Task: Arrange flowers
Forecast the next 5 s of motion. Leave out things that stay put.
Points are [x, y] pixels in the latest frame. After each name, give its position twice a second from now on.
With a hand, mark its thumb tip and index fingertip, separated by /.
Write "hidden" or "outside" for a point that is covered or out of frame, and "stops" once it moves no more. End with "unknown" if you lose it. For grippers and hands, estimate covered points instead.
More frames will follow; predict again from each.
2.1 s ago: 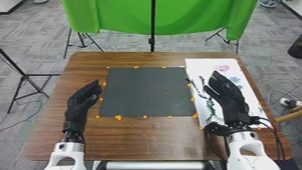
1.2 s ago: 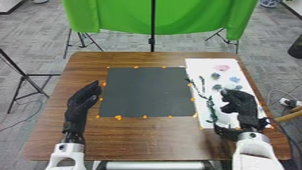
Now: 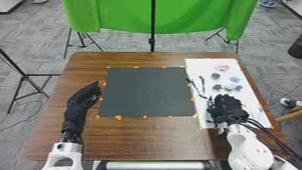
leafy green sprig: [211, 110] [195, 104] [178, 99] [161, 98] [143, 101] [126, 103] stops
thin branching sprig with yellow-green buds: [248, 112] [248, 112] [248, 112] [248, 112] [248, 112] [248, 112] [248, 112] [248, 112] hidden [248, 113] [228, 110]
left: [96, 97]/[98, 82] [88, 94]/[88, 81] [79, 91]/[79, 81] [78, 90]/[78, 81] [83, 90]/[82, 81] [87, 90]/[86, 82] [88, 91]/[87, 83] [87, 94]/[86, 84] [86, 96]/[85, 86] [79, 97]/[80, 84] [74, 95]/[73, 81]
right: [208, 110]/[215, 105] [192, 102]/[198, 97] [176, 94]/[181, 88] [159, 92]/[164, 86] [142, 94]/[146, 88] [124, 96]/[129, 90] [123, 88]/[130, 82] [130, 75]/[140, 71] [203, 76]/[211, 71] [244, 105]/[253, 99] [226, 110]/[231, 106]

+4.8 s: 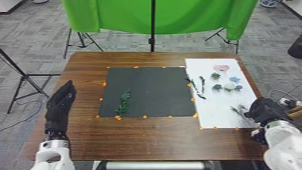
thin branching sprig with yellow-green buds: [248, 114] [200, 104] [151, 94] [144, 96] [142, 93] [142, 92] [140, 100] [139, 104] stops
left: [72, 95]/[71, 81] [76, 96]/[77, 82] [81, 97]/[83, 83] [85, 98]/[88, 84] [88, 98]/[90, 85] [89, 98]/[90, 85] [89, 98]/[91, 85] [90, 99]/[93, 85] stops
right: [245, 115]/[251, 110] [198, 103]/[202, 99] [151, 91]/[154, 87] [142, 96]/[145, 92] [140, 92]/[143, 88] [141, 89]/[144, 85] [138, 95]/[142, 91] [136, 96]/[142, 90] [139, 95]/[150, 89] [139, 108]/[149, 101] [143, 106]/[152, 100]

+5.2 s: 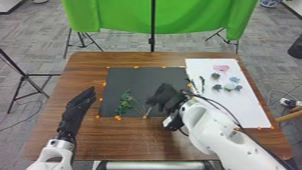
dark green forked sprig: [198, 87] [198, 87] [198, 87] [198, 87] [193, 85] [184, 88] [173, 101] [170, 102] stops
left: [91, 101]/[93, 87] [91, 101]/[93, 87] [90, 101]/[93, 88] [90, 102]/[93, 89] [91, 102]/[94, 89] [92, 102]/[95, 90] [93, 103]/[97, 91] stops
right: [146, 102]/[155, 96] [183, 80]/[198, 72] [191, 87]/[205, 80] [192, 89]/[197, 82] [190, 86]/[192, 81] [179, 91]/[183, 85] [170, 103]/[175, 97] [167, 101]/[174, 95] [164, 104]/[172, 96] [162, 106]/[170, 98] [168, 99]/[177, 92]

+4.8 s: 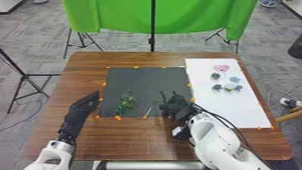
teal succulent rosette: [217, 87] hidden [217, 87] [217, 88] [167, 90] [116, 92] [108, 96] [111, 100] stops
left: [93, 103]/[99, 91] [94, 103]/[99, 92] [94, 103]/[100, 92] [89, 101]/[93, 88] [81, 96]/[80, 84] [74, 92]/[68, 80] [73, 91]/[66, 79] [73, 91]/[67, 79] [74, 94]/[70, 83] [74, 96]/[71, 87] [75, 97]/[71, 87]
right: [160, 107]/[169, 100] [184, 83]/[192, 77] [210, 85]/[217, 77] [214, 90]/[218, 85] [165, 91]/[166, 86] [116, 92]/[114, 87] [109, 95]/[106, 89] [112, 98]/[109, 92] [129, 83]/[127, 76] [198, 70]/[204, 60] [218, 88]/[224, 80]

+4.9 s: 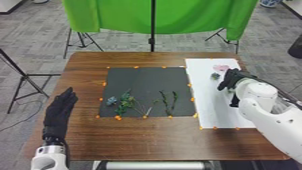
pale mint-white flower: [229, 87] [222, 81] [186, 74] [130, 74] [118, 84] [124, 85] stops
left: [75, 97]/[71, 87] [75, 97]/[72, 88] [76, 97]/[72, 88] [76, 97]/[72, 87] [78, 96]/[74, 87] [79, 96]/[76, 87] [80, 96]/[77, 87] [81, 96]/[77, 87] [80, 98]/[76, 89] stops
right: [218, 89]/[225, 80] [217, 85]/[220, 77] [186, 78]/[185, 70] [131, 78]/[128, 70] [120, 86]/[115, 80] [125, 88]/[121, 80] [127, 84]/[123, 74] [126, 77]/[122, 64] [216, 52]/[224, 42] [237, 84]/[248, 76] [235, 89]/[240, 83]

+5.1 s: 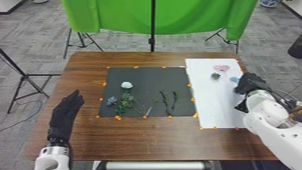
blue-purple succulent rosette: [238, 88] [188, 75] [131, 94] [130, 102] [132, 102] [134, 102] stops
dark green succulent rosette: [215, 76] hidden [215, 76] [215, 76] [215, 76] [215, 76] [215, 76] [215, 76] [214, 76] [196, 77] [163, 85]
right: [235, 91]/[238, 84] [187, 76]/[191, 69] [132, 94]/[131, 87] [132, 102]/[128, 95] [133, 101]/[130, 94] [145, 93]/[144, 85] [174, 73]/[177, 65] [198, 59]/[205, 51] [206, 71]/[210, 64] [194, 79]/[196, 73] [161, 85]/[162, 79]

